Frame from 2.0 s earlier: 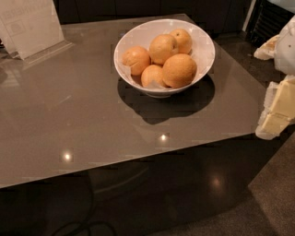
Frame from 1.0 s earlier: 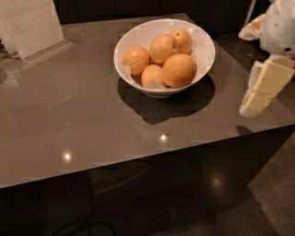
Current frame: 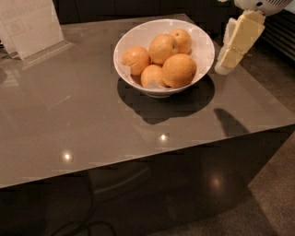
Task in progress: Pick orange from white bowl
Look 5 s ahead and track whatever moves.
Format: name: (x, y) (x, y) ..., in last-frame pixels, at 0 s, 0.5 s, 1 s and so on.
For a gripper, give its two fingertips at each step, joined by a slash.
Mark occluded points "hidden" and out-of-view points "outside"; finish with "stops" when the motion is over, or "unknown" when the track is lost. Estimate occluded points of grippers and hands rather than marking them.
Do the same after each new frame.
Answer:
robot gripper: (221, 71)/(219, 0) (207, 64)/(205, 0) (193, 58)/(191, 0) (181, 55)/(178, 1) (173, 56)/(169, 4) (165, 58)/(160, 7) (165, 59)/(161, 7) (162, 57)/(163, 8) (160, 56)/(163, 11) (157, 55)/(160, 15) (155, 56)/(159, 19)

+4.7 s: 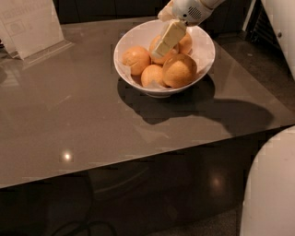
orange: (164, 49) (164, 49) (164, 49) (164, 49) (164, 49) (164, 49) (164, 49) (164, 49) (164, 49) (166, 46) (174, 37)
robot gripper: (156, 54)/(159, 17) (155, 56)/(158, 20) (153, 58)/(157, 24) (155, 60)/(158, 28) (156, 63)/(159, 32) (156, 65)/(160, 35) (157, 63)/(160, 37) (157, 61)/(159, 39) (157, 61)/(159, 39) (159, 58)/(161, 35) (167, 49)/(169, 24)

